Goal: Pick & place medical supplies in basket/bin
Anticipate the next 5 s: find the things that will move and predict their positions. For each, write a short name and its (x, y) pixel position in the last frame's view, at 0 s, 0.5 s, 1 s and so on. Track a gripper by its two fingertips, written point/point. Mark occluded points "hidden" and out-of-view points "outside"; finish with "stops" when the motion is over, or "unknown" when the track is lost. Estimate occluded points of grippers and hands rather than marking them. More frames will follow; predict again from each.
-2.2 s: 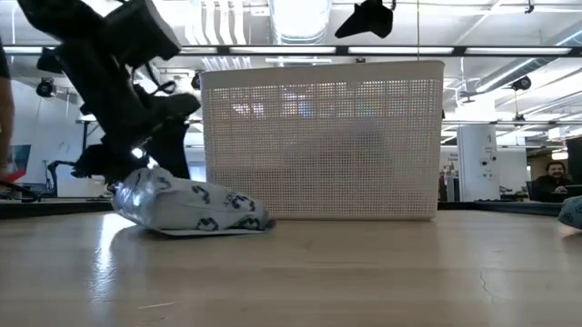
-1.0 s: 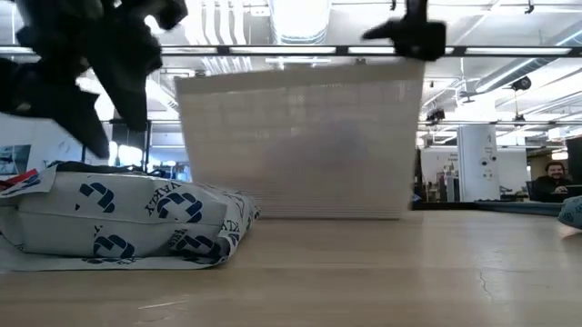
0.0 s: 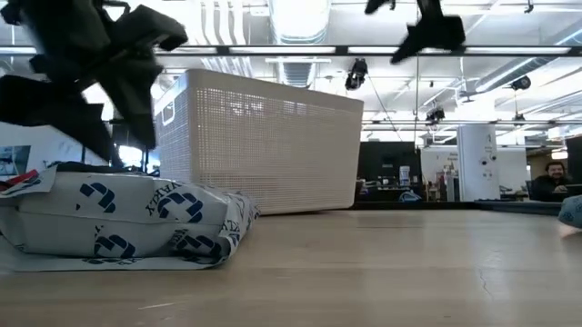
white gauze packet with blue logos: (123, 218) (155, 221) (198, 205) (241, 189) (270, 172) (268, 167) (297, 171) (300, 171) (312, 172) (340, 130) (334, 42)
robot's left gripper: (125, 161)/(152, 147) (111, 205)/(148, 183) (172, 237)/(208, 212) (193, 232)/(226, 207) (202, 224)/(233, 201) (216, 210)/(247, 186) (220, 193)/(250, 170) (211, 198)/(240, 179) (230, 188)/(257, 170) (189, 202)/(217, 188) (115, 228)/(150, 208)
robot's right gripper: (370, 14)/(393, 62) (321, 94)/(356, 158) (291, 150)/(333, 217) (277, 183)/(318, 252) (260, 67)/(277, 149) (269, 92)/(305, 169) (286, 97)/(328, 156) (277, 107)/(319, 157) (276, 161)/(321, 190) (325, 176)/(349, 192) outside

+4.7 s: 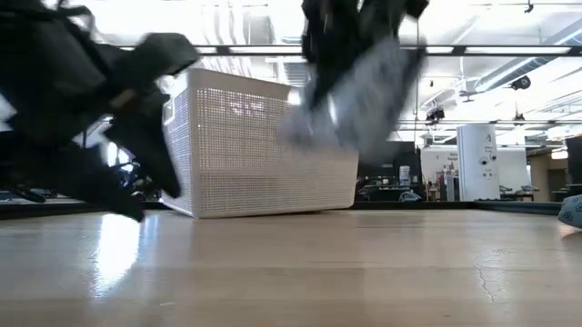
white gauze packet with blue logos: (356, 102) (318, 2) hidden hidden hidden hidden hidden hidden hidden hidden hidden
white perforated plastic basket: (256, 144) (256, 144) (256, 144) (261, 144) (289, 143) (308, 135) stops
robot's left gripper: (149, 211)/(180, 193) (124, 224)/(160, 203) (161, 178)/(194, 153) (163, 159)/(194, 137) (163, 157)/(194, 135) (162, 151)/(193, 129) (200, 61)/(221, 34) outside outside outside (143, 29)/(127, 4)
robot's right gripper: (316, 104)/(328, 122) outside/(319, 10) (288, 103)/(302, 107) (306, 127)/(320, 131) (317, 98)/(330, 106) (317, 58)/(329, 67) outside outside/(463, 4) outside outside/(462, 9) (493, 7)/(468, 47)

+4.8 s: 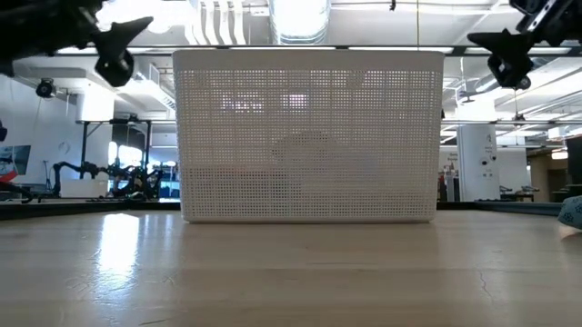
robot's left gripper: (158, 20)/outside (148, 63)/(135, 40) (150, 78)/(139, 56) (154, 105)/(145, 85) (153, 129)/(146, 111) (150, 142)/(143, 125) (145, 77)/(134, 55) (144, 89)/(134, 68) (146, 98)/(136, 77) (146, 127)/(139, 109) (143, 151)/(137, 135)
robot's right gripper: outside/(468, 36) (489, 37)/(465, 73) (486, 59)/(462, 88) (470, 77)/(453, 98) stops

